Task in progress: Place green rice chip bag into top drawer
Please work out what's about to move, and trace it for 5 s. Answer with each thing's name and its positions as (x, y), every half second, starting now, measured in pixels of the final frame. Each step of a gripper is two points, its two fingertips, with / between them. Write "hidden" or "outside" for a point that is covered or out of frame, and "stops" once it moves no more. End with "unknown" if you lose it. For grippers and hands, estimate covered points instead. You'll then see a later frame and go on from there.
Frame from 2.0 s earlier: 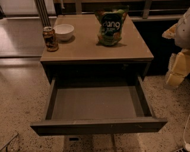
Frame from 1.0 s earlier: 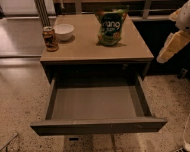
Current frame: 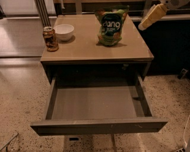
green rice chip bag: (111, 26) (111, 26) (111, 26) (111, 26) (111, 26) (111, 26) (111, 26) (107, 26) (102, 27) (103, 25) (103, 25)
robot gripper: (154, 0)/(141, 28) (150, 0)/(137, 25) (147, 0)/(135, 25) (140, 0)/(131, 27) (133, 0)/(125, 27) (125, 1)/(118, 27) (118, 5)/(111, 29) (114, 10)/(110, 27) (113, 17)/(112, 22) (112, 18)/(112, 20) (112, 17)/(112, 19)

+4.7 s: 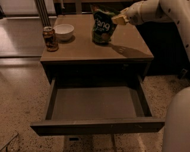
green rice chip bag: (104, 24) (103, 26) (103, 27) (102, 28) (102, 29) (102, 30) (103, 37) (102, 49) (101, 63) (100, 71) (103, 75)
robot gripper: (113, 18)/(113, 20) (112, 17)/(112, 19) (112, 16)/(111, 18) (111, 16)/(110, 18) (110, 16)/(110, 18) (112, 16)/(111, 19) (113, 23)/(112, 25) (112, 35)/(111, 37) (109, 50)/(108, 52) (107, 58)/(106, 61) (110, 64)/(109, 66)

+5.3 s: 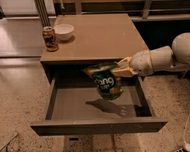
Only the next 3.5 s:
green rice chip bag: (105, 80) (105, 84) (105, 89) (106, 92) (106, 93) stops
robot gripper: (112, 69)/(111, 71) (113, 74)/(112, 76) (113, 79)/(112, 81) (114, 83)/(113, 85) (115, 85)/(115, 87) (115, 83)/(115, 88) (116, 80)/(115, 94) (118, 75)/(118, 100)

